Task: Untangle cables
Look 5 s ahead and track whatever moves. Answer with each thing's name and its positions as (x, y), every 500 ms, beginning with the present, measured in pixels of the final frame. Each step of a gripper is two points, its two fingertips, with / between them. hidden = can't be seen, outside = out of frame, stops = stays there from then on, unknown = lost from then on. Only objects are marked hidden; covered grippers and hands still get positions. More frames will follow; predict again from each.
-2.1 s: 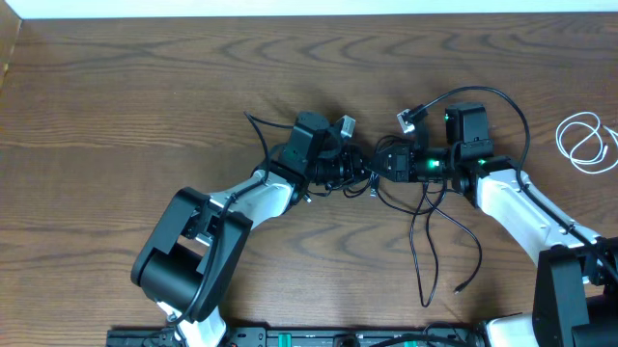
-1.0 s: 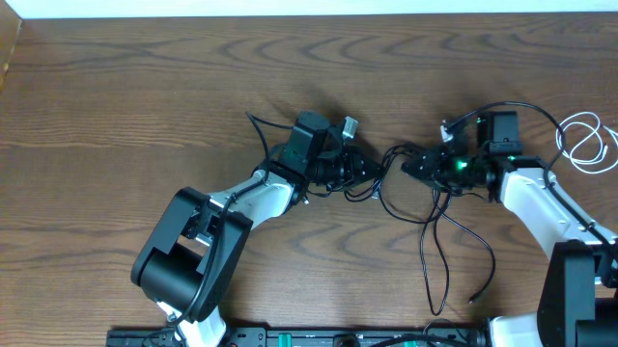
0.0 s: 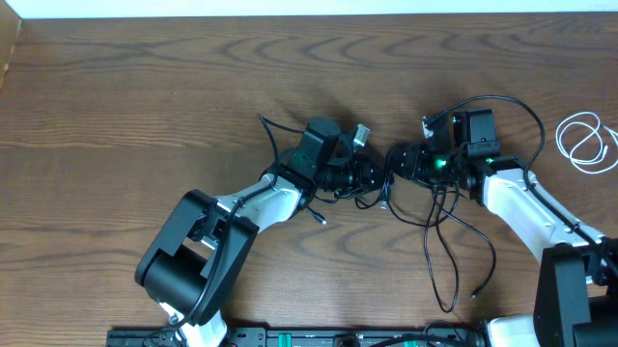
short black USB cable: (404, 199) (407, 199) (409, 200) (407, 200) (407, 200) (382, 183) (359, 158) stops
long black cable: (410, 210) (414, 211) (416, 211) (414, 212) (413, 211) (389, 191) (362, 164) stops
left gripper: (387, 176)/(387, 180) (394, 175)/(394, 178) (397, 172)/(397, 175) (368, 169)/(368, 173) (354, 167)/(354, 171) (322, 151)/(322, 155) (309, 140)/(309, 143) (308, 134)/(308, 138) (319, 137)/(319, 141) (326, 140)/(326, 144) (326, 141)/(326, 145)
right gripper: (390, 166)/(390, 161) (399, 168)/(399, 162) (405, 169)/(405, 164) (408, 172)/(408, 166) (409, 167)/(409, 158) (391, 139)/(391, 131) (366, 117)/(367, 109) (401, 151)/(404, 121) (387, 159)/(390, 141) (351, 165)/(354, 155) (325, 177)/(326, 169)

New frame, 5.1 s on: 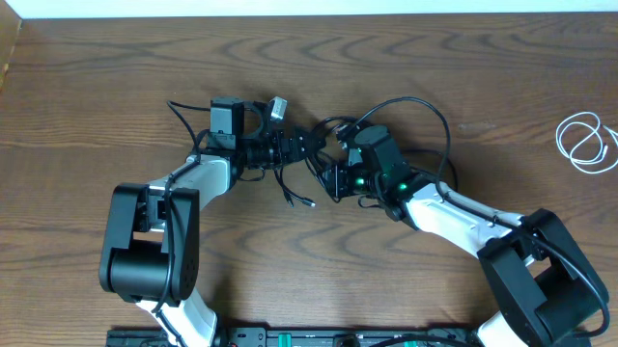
short black USB cable: (357, 157) (357, 157) (348, 159) (344, 159) (342, 159) stops
long black cable: (360, 162) (360, 162) (351, 162) (347, 162) stops
left gripper: (325, 141)/(325, 145) (324, 146)/(324, 149) (303, 151)/(303, 155) (297, 151)/(297, 154) stops
right gripper: (321, 179)/(322, 172) (315, 170)/(317, 162) (324, 176)/(325, 170) (324, 178)/(325, 171) (326, 176)/(323, 163) (321, 180)/(314, 159) (317, 184)/(306, 160) (314, 190)/(301, 166) stops

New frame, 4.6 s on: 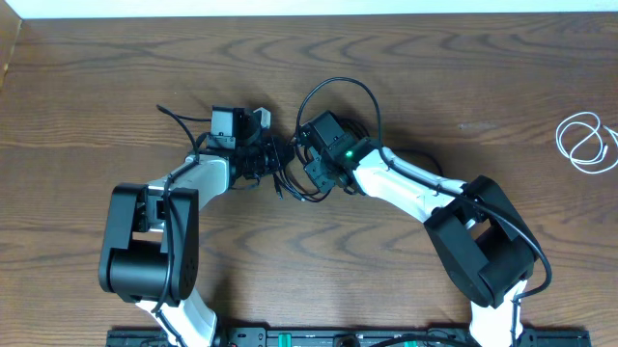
short black USB cable: (339, 159) (339, 159) (339, 159) (339, 159) (343, 158) (354, 154) (323, 160) (310, 166) stops
long black cable: (344, 162) (344, 162) (344, 162) (344, 162) (339, 161) (326, 157) (286, 157) (279, 158) (283, 157) stops
left gripper: (295, 150)/(295, 154) (295, 150)/(295, 154) (295, 150)/(295, 154) (295, 150)/(295, 154) (290, 149)/(290, 153) (275, 140)/(275, 144) (233, 156)/(233, 160) (230, 149)/(228, 157) (243, 132)/(238, 153) (260, 138)/(264, 157) (278, 133)/(284, 164)
right gripper: (321, 191)/(306, 168) (319, 191)/(303, 169) (322, 194)/(308, 174) (318, 189)/(308, 172) (380, 161)/(375, 146) (436, 167)/(435, 152) (435, 200)/(435, 188) (402, 236)/(404, 225) (401, 230)/(406, 202) (408, 208)/(410, 189) (400, 170)/(402, 164)

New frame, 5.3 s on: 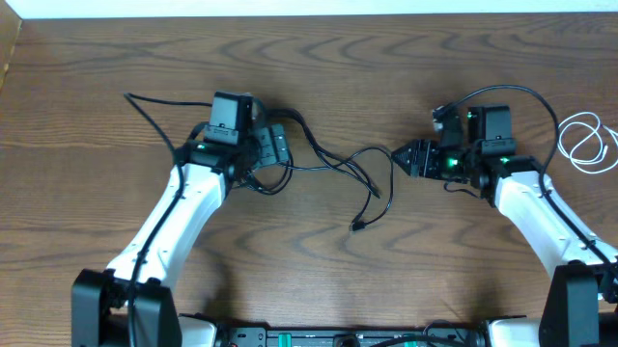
long black cable: (287, 157) (287, 157) (287, 157) (289, 155) (290, 150) (292, 140) (293, 133) (288, 132) (287, 133) (294, 136) (296, 137)
left gripper: (283, 126)/(288, 159) (316, 131)/(320, 163) (330, 136)/(332, 166) (328, 139)/(330, 161) (325, 136)/(327, 151) (321, 125)/(323, 135) (316, 116)/(317, 122) (309, 116)/(310, 122) (313, 121)/(313, 127) (347, 134)/(346, 145) (327, 115)/(330, 140)
right gripper: (391, 157)/(393, 152) (382, 164)/(383, 159) (378, 170)/(379, 165) (382, 172)/(384, 168) (382, 175)/(383, 171) (374, 178)/(375, 175) (363, 182)/(364, 179) (341, 189)/(342, 184) (327, 192)/(327, 187) (338, 185)/(338, 181) (339, 184)/(339, 180)

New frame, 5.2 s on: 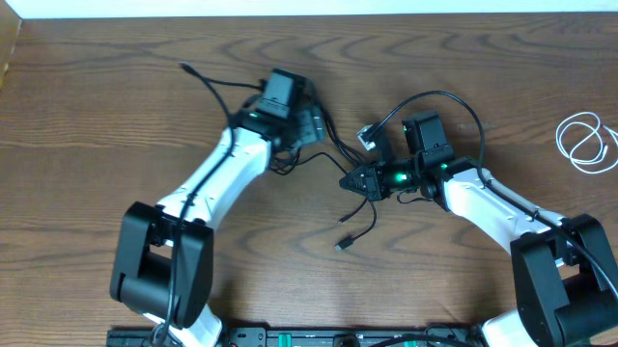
short black USB cable: (319, 160) (319, 160) (319, 159) (317, 159) (315, 160) (321, 159) (331, 162) (333, 162) (337, 160) stops
long black cable: (296, 137) (296, 137) (296, 136) (292, 141) (286, 147) (291, 145) (299, 153) (302, 159) (303, 158) (310, 158) (315, 158)
left gripper: (319, 108)/(323, 138) (293, 131)/(295, 150) (289, 137)/(291, 149) (277, 133)/(278, 141) (262, 126)/(263, 133) (254, 121)/(254, 127) (254, 130)/(255, 144) (268, 133)/(269, 156) (292, 129)/(291, 158) (304, 128)/(302, 160) (308, 127)/(305, 160)
right gripper: (340, 184)/(340, 180) (342, 183)/(342, 179) (343, 183)/(343, 179) (350, 182)/(350, 178) (357, 181)/(357, 175) (385, 191)/(383, 163) (394, 190)/(393, 161) (383, 173)/(381, 147) (365, 144)/(361, 125) (376, 138)/(377, 111) (391, 141)/(395, 112)

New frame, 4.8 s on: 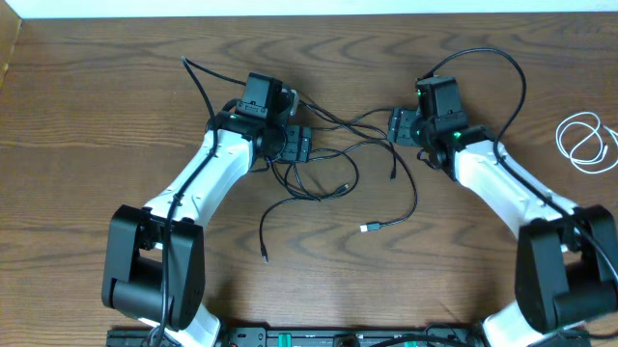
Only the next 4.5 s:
short black USB cable: (339, 159) (339, 159) (338, 159) (339, 165) (348, 173) (353, 187) (350, 198) stops
long black cable: (315, 158) (315, 158) (335, 138) (354, 112) (373, 100) (394, 109) (404, 134) (397, 150) (402, 153) (410, 156)
left gripper: (311, 128)/(308, 161) (303, 124)/(301, 158) (267, 118)/(269, 147) (264, 116)/(267, 145) (283, 130)/(285, 147) (305, 145)/(305, 148) stops
right gripper: (389, 140)/(393, 110) (395, 144)/(399, 115) (410, 111)/(412, 100) (481, 41)/(485, 31) (540, 12)/(546, 3) (570, 34)/(576, 25) (541, 96)/(545, 86) (505, 152)/(506, 143) (524, 178)/(523, 168) (550, 183)/(547, 173)

